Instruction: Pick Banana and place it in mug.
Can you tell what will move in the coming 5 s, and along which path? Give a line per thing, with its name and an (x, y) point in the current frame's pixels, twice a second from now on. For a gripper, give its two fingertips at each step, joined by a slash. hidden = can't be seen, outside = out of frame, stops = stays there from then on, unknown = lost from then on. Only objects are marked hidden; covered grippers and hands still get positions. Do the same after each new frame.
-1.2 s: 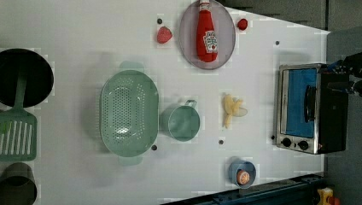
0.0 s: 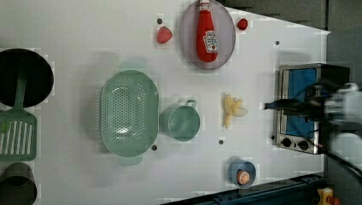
peeled toy banana: (233, 109) (233, 109) (233, 108) (234, 105) (252, 109) (261, 109) (262, 105) (235, 109) (207, 115) (186, 119) (179, 122)
robot gripper: (264, 106)/(266, 105) (236, 126)/(237, 122) (231, 117)/(231, 110) (233, 114)/(234, 110) (249, 118)/(249, 114) (255, 119)/(256, 115) (254, 116)/(255, 113) (228, 119)/(229, 116) (200, 123)/(200, 119) (185, 121)/(186, 117) (199, 109)/(200, 107)

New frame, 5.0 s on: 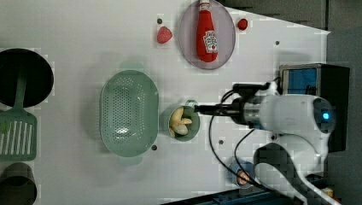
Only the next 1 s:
robot gripper: (195, 109)/(196, 107) (252, 103)/(253, 101) (324, 99)/(325, 96)

